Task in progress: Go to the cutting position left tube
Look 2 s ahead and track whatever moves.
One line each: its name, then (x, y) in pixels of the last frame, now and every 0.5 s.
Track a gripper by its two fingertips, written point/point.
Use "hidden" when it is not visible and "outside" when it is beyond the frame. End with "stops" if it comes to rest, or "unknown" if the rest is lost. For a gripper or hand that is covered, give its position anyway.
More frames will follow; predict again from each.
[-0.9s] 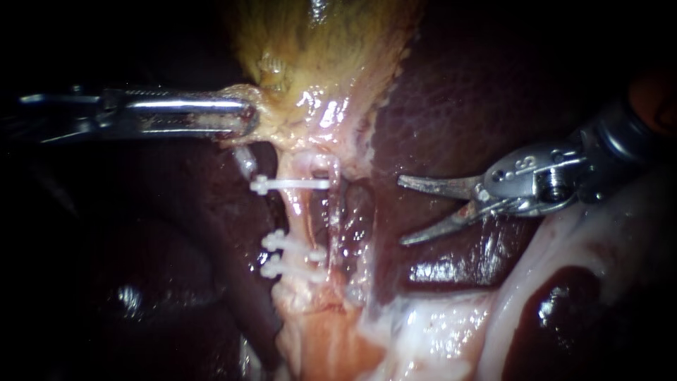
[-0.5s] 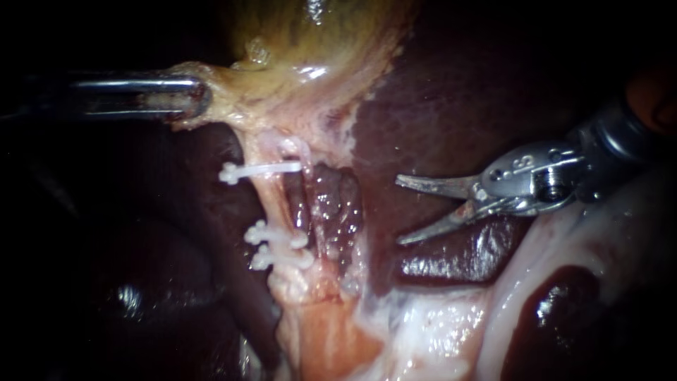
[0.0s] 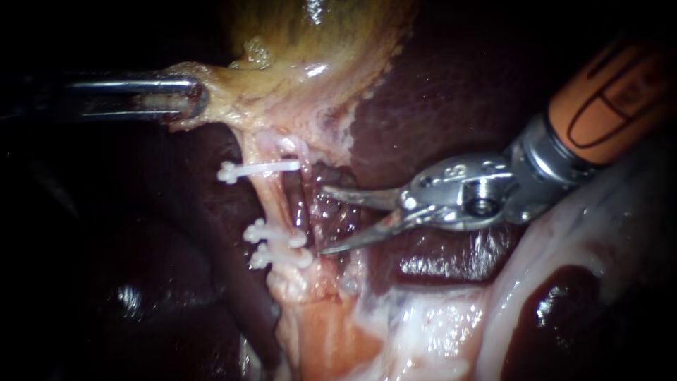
pale tube with white clips: (274, 211) (275, 211) (270, 212) (259, 220) (253, 228)
right gripper: (320, 190)/(320, 252) (281, 192)/(271, 245) (232, 198)/(221, 245) (198, 220)/(198, 268) (182, 235)/(188, 285)

